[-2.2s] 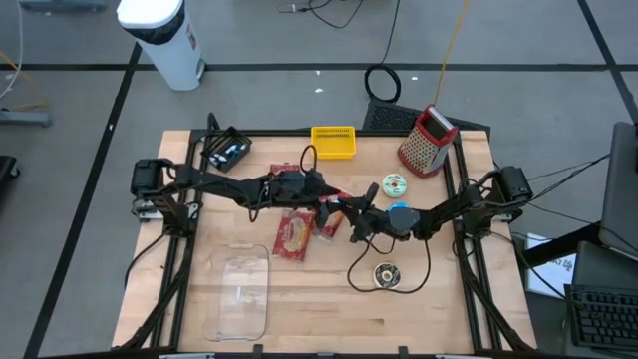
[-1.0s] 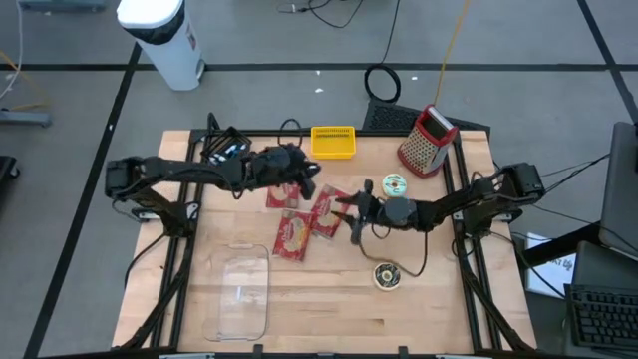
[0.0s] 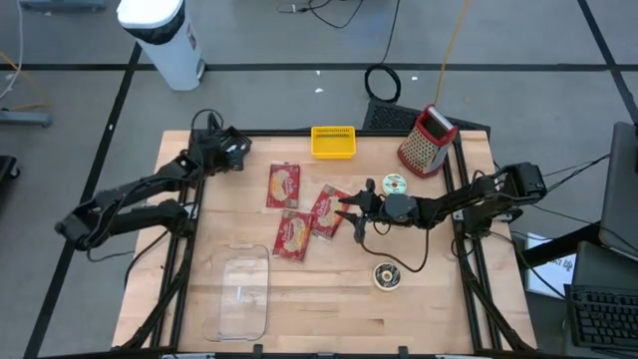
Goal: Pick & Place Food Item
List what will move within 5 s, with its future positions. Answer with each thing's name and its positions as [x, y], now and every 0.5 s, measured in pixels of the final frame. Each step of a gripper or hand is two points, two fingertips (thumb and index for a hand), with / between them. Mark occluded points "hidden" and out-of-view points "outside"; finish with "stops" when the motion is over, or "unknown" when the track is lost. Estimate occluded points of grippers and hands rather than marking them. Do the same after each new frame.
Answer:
white frosted donut: [394, 184] [394, 184] [394, 184] [394, 184] hidden hidden hidden hidden hidden hidden [366, 172]
robot's left gripper: [227, 153]/[230, 153] [219, 156]/[226, 156] [221, 153]/[235, 154] [243, 134]/[252, 140] [245, 131]/[253, 137] [241, 119]/[248, 125] [246, 154]/[248, 168] [235, 172]/[239, 188] [244, 180]/[247, 195] [246, 183]/[250, 200] [246, 183]/[250, 200]
robot's right gripper: [335, 211]/[338, 201] [335, 211]/[338, 201] [341, 210]/[344, 201] [384, 189]/[392, 184] [386, 188]/[393, 183] [383, 189]/[390, 184] [383, 189]/[390, 185] [383, 189]/[390, 184] [383, 189]/[390, 184] [381, 188]/[388, 184] [358, 180]/[360, 178]

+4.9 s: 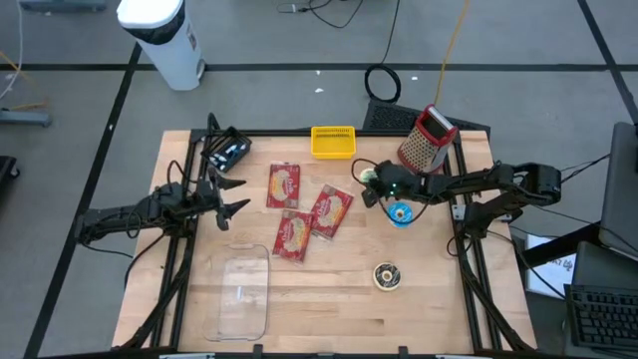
white frosted donut: [371, 178] [348, 147] [327, 130] [326, 136] [328, 138] [327, 140] stops
robot's right gripper: [365, 182]/[367, 181] [343, 152]/[345, 151] [320, 133]/[322, 131] [323, 141]/[325, 140] [324, 142]/[326, 141] [322, 144]/[328, 140] [321, 144]/[328, 138] [340, 178]/[346, 170] [381, 216]/[389, 209] [385, 225]/[393, 220] [384, 223]/[391, 219]

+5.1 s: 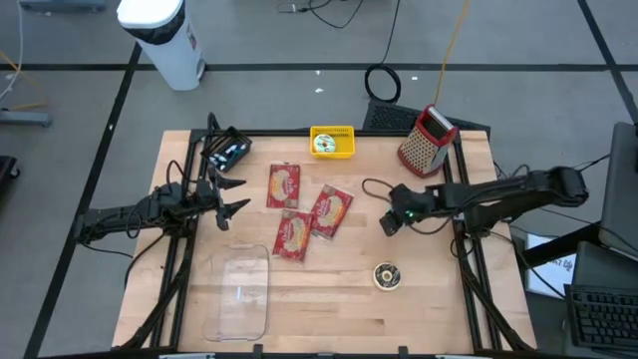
robot's right gripper: [383, 221]/[390, 216] [378, 208]/[384, 202] [389, 215]/[397, 209] [390, 222]/[398, 217] [392, 220]/[400, 215] [387, 204]/[396, 198] [385, 224]/[393, 218] [392, 225]/[399, 218] [391, 224]/[399, 217] [390, 222]/[394, 218] [370, 217]/[371, 216]

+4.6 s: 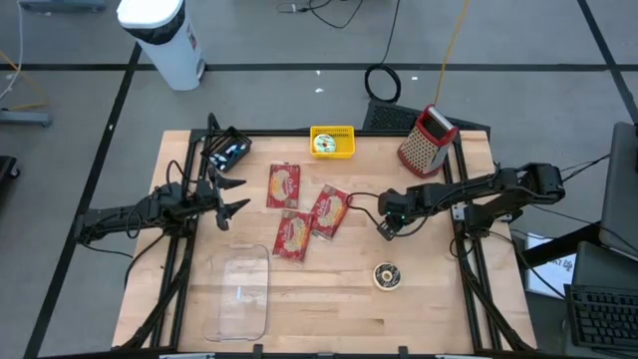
blue frosted donut: hidden hidden [331, 164] [330, 150] [325, 130] [327, 129] [327, 136] [328, 134] [325, 138] stops
robot's right gripper: [389, 222]/[392, 219] [361, 214]/[362, 213] [335, 178]/[335, 177] [332, 155]/[333, 154] [326, 128]/[327, 127] [326, 136]/[327, 135] [326, 141]/[326, 141] [327, 141]/[328, 140] [324, 144]/[325, 142] [322, 148]/[327, 140] [324, 163]/[328, 152]

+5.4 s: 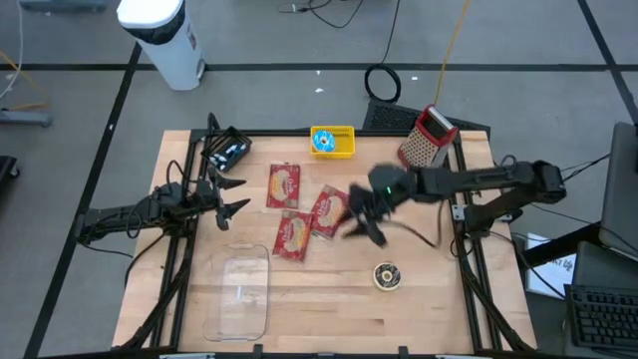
chocolate frosted donut: [387, 276] [387, 276] [387, 276] [387, 276] [387, 276] [387, 276] [383, 271] [365, 246] [346, 221] [337, 186] [334, 145]
robot's right gripper: [341, 233]/[337, 222] [354, 264]/[353, 251] [388, 268]/[390, 253] [384, 276]/[386, 262] [377, 282]/[377, 267] [383, 274]/[383, 259] [387, 273]/[387, 258] [383, 271]/[383, 262] [354, 237]/[354, 234] [337, 167]/[338, 164] [336, 139]/[337, 137]

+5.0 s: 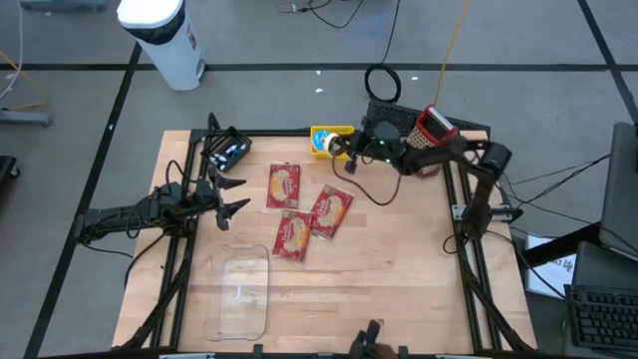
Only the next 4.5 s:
human hand: [367, 353]/[375, 345] [371, 348]/[377, 335] [372, 347]/[378, 332] [374, 350]/[380, 337] [377, 352]/[384, 340] [379, 352]/[386, 338] [382, 355]/[388, 345] outside outside outside
robot's right gripper: [336, 139]/[337, 137] [339, 133]/[340, 130] [339, 136]/[342, 131] [338, 139]/[343, 128] [341, 140]/[346, 130] [345, 145]/[349, 134] [347, 145]/[351, 135] [338, 155]/[343, 144] [338, 175]/[342, 165] [342, 167]/[347, 158]

